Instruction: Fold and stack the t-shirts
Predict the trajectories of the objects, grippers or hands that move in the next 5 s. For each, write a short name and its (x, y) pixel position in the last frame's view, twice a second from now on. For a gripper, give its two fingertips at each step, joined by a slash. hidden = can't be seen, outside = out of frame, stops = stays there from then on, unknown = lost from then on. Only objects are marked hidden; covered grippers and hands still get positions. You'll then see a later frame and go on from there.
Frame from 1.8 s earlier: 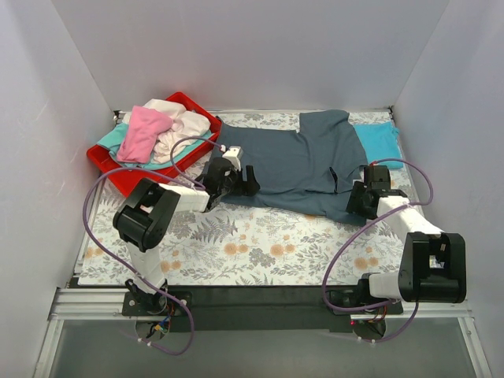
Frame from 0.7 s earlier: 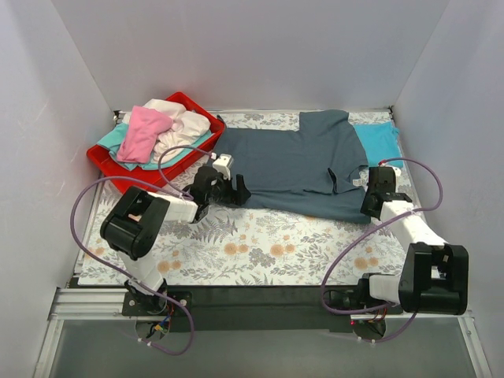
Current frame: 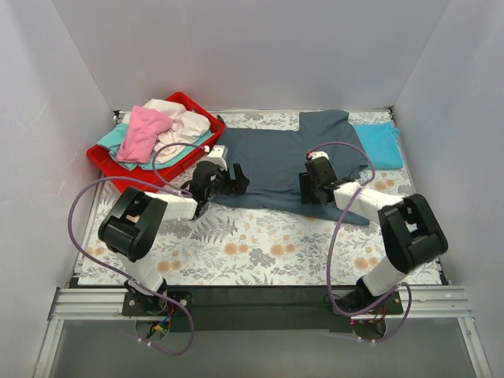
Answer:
dark blue-grey t-shirt: (295, 168) (293, 169) (283, 180) (282, 203) stops
robot's left gripper: (230, 179)/(249, 181) (224, 188)/(244, 186) (214, 205)/(233, 198) (213, 219)/(233, 211) (227, 188)/(251, 186) (287, 204)/(304, 220) (318, 225)/(328, 247) (317, 225)/(324, 238) (318, 226)/(321, 229) (306, 211)/(308, 214) (300, 204)/(302, 206)
robot's right gripper: (306, 197)/(321, 196) (296, 200)/(311, 198) (286, 214)/(300, 211) (283, 236)/(297, 232) (304, 231)/(324, 227) (323, 227)/(343, 227) (333, 220)/(354, 223) (332, 222)/(353, 225) (328, 224)/(347, 226) (322, 223)/(340, 223) (314, 227)/(330, 226)

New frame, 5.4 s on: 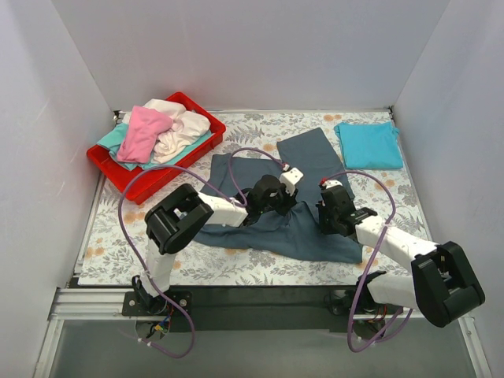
dark blue-grey t-shirt: (281, 203) (281, 203) (280, 203) (281, 203) (285, 203) (291, 205) stops
robot's left gripper: (292, 199)/(297, 203) (282, 188)/(291, 195) (265, 177)/(277, 185) (266, 180)/(279, 188) (280, 188)/(294, 198) (266, 186)/(282, 195) (224, 169)/(241, 172) (228, 172)/(243, 175) (232, 171)/(244, 174) (229, 170)/(231, 171) (214, 172)/(217, 171)
robot's right gripper: (320, 227)/(323, 226) (328, 208)/(331, 207) (331, 198)/(346, 198) (317, 212)/(332, 212) (326, 206)/(342, 211) (346, 212)/(363, 221) (350, 193)/(368, 200) (341, 180)/(359, 185) (341, 177)/(359, 182) (339, 178)/(358, 182) (335, 181)/(354, 184)

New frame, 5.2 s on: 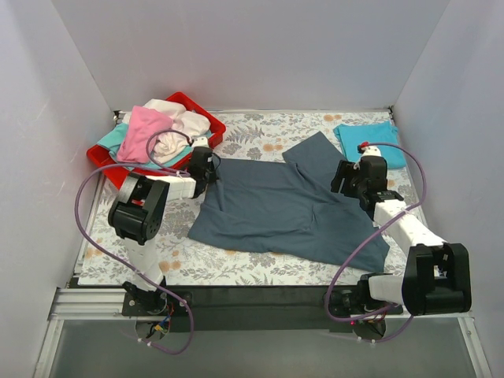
robot's left gripper: (207, 173)/(212, 172) (194, 175)/(209, 171) (204, 203)/(219, 198) (208, 216)/(223, 208) (199, 226)/(216, 211) (193, 223)/(213, 209) (188, 174)/(211, 164) (194, 163)/(214, 156) (194, 166)/(210, 161) (194, 165)/(202, 163) (196, 166)/(199, 165)
robot's right gripper: (333, 182)/(351, 186) (322, 185)/(340, 186) (305, 179)/(324, 178) (304, 180)/(322, 179) (301, 181)/(319, 180) (300, 182)/(317, 181) (298, 183)/(315, 181) (297, 182)/(315, 180) (297, 182)/(314, 181) (297, 183)/(314, 181) (297, 174)/(314, 172)

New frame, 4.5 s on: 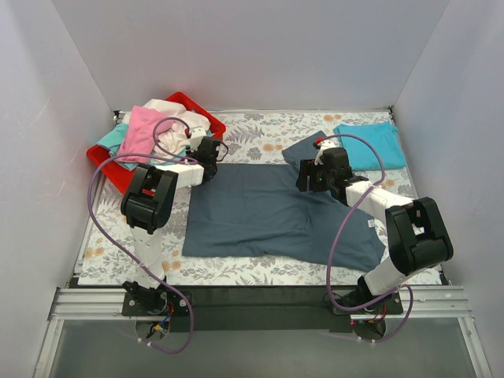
dark blue-grey t-shirt: (286, 209) (286, 209) (286, 209) (286, 209) (286, 209) (286, 209) (286, 209) (286, 210) (286, 212) (285, 218) (284, 224)
robot's left gripper: (194, 165)/(201, 163) (196, 166)/(199, 165) (196, 168)/(199, 167) (196, 168)/(199, 168) (196, 168)/(199, 168) (197, 166)/(199, 166) (195, 165)/(198, 165) (192, 160)/(195, 159) (188, 166)/(191, 165) (184, 176)/(187, 175) (180, 189)/(183, 187)
robot's right gripper: (297, 183)/(314, 181) (296, 165)/(314, 164) (311, 135)/(328, 135) (314, 132)/(330, 133) (312, 130)/(327, 131) (313, 134)/(326, 134) (317, 136)/(319, 136) (321, 129)/(323, 129) (330, 155)/(333, 155) (350, 182)/(353, 182) (357, 203)/(360, 203)

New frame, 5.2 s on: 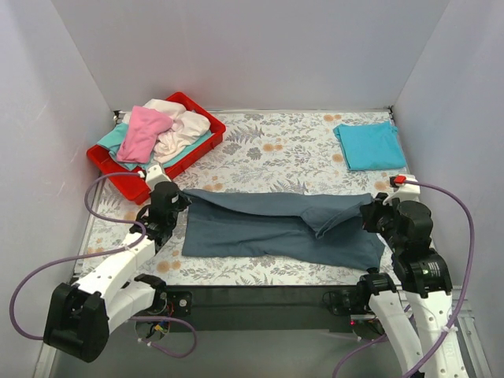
dark blue-grey t-shirt: (283, 227) (283, 227) (283, 227) (281, 225) (272, 217) (262, 207) stops
robot's left gripper: (180, 192)/(182, 191) (171, 208)/(195, 197) (190, 204)/(215, 195) (223, 200)/(249, 198) (208, 192)/(233, 184) (196, 191)/(220, 182) (199, 189)/(224, 182) (225, 177)/(251, 173) (230, 179)/(256, 176) stops
robot's right gripper: (361, 206)/(364, 206) (361, 216)/(374, 217) (347, 206)/(359, 208) (327, 202)/(337, 204) (308, 200)/(318, 200) (291, 184)/(301, 184) (316, 171)/(327, 172) (326, 172)/(336, 174) (331, 174)/(333, 175) (337, 177)/(339, 178) (330, 175)/(341, 177)

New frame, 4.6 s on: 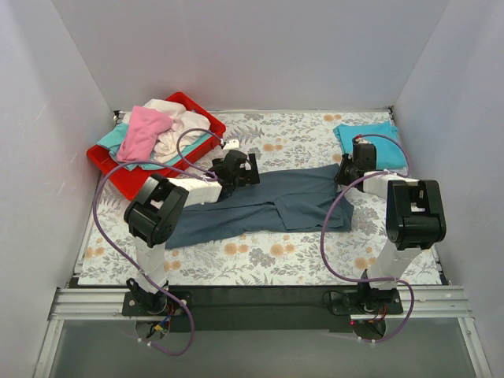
robot's left gripper: (230, 178)/(255, 174) (230, 178)/(256, 175) (230, 180)/(256, 178) (229, 180)/(255, 179) (226, 181)/(252, 180) (225, 181)/(252, 179) (223, 197)/(249, 194) (230, 217)/(255, 212) (246, 230)/(271, 230) (239, 224)/(265, 227) (235, 235)/(259, 238)
robot's right gripper: (336, 177)/(341, 179) (330, 179)/(341, 181) (330, 193)/(337, 194) (331, 194)/(333, 194) (342, 189)/(344, 189) (317, 196)/(321, 197) (309, 186)/(314, 186) (295, 157)/(300, 157) (281, 143)/(287, 142) (288, 143)/(297, 141) (276, 181)/(285, 179)

